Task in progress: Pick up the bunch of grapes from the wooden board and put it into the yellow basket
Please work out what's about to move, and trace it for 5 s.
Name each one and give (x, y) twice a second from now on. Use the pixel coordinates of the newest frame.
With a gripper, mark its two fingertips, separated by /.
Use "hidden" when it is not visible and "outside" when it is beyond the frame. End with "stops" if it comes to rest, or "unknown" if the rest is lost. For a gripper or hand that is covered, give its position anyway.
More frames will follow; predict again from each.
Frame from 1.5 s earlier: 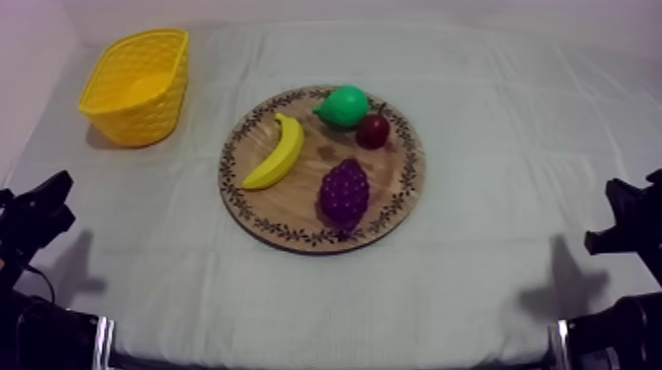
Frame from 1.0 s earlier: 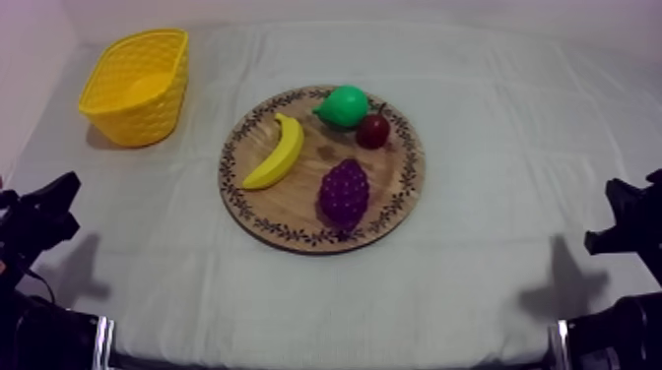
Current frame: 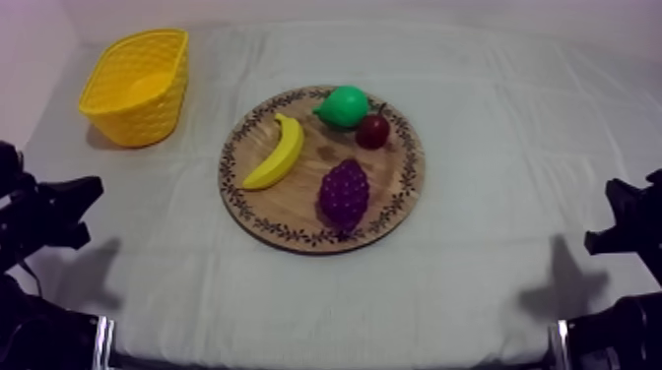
robot's left gripper: (99, 192)/(99, 192) (110, 141)/(110, 141) (164, 89)/(164, 89) (240, 96)/(240, 96) (323, 134)/(323, 134) (339, 145)/(359, 150) (308, 144)/(388, 168) (301, 162)/(379, 185) (307, 177)/(379, 200) (307, 185)/(372, 204) (315, 186)/(363, 200)

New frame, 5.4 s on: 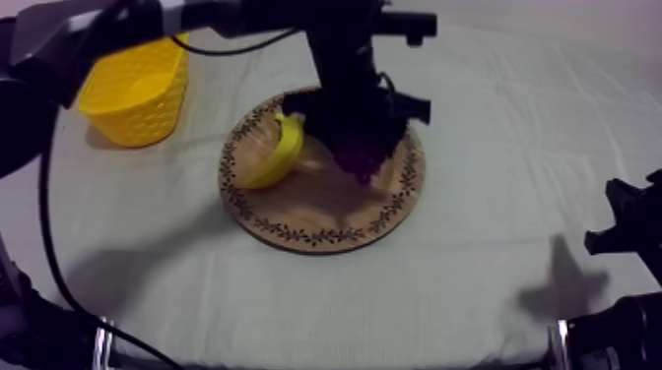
purple bunch of grapes: (359, 144) (352, 65) (300, 50) (238, 22) (175, 10) (133, 9) (122, 24) (125, 46) (129, 66) (132, 100) (130, 109)
robot's left gripper: (327, 139)/(379, 152) (317, 64)/(377, 72) (271, 52)/(327, 56) (213, 29)/(262, 27) (151, 20)/(193, 14) (109, 20)/(149, 10) (107, 32)/(146, 22) (109, 60)/(146, 52) (119, 78)/(155, 71) (109, 81)/(161, 70) (111, 58)/(148, 50)

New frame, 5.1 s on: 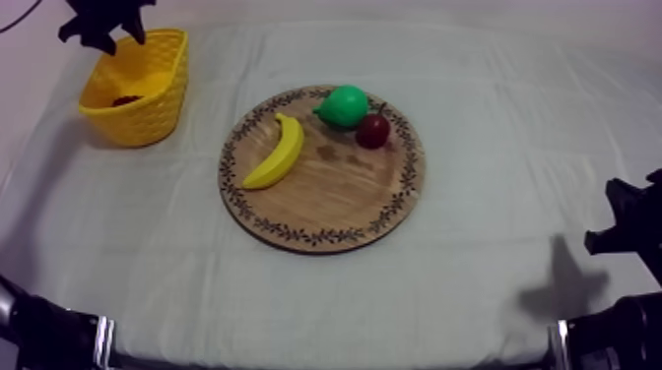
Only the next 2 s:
robot's left gripper: (110, 53)/(141, 45) (78, 65)/(92, 62) (62, 127)/(63, 127) (79, 197)/(79, 197) (79, 194)/(79, 194)

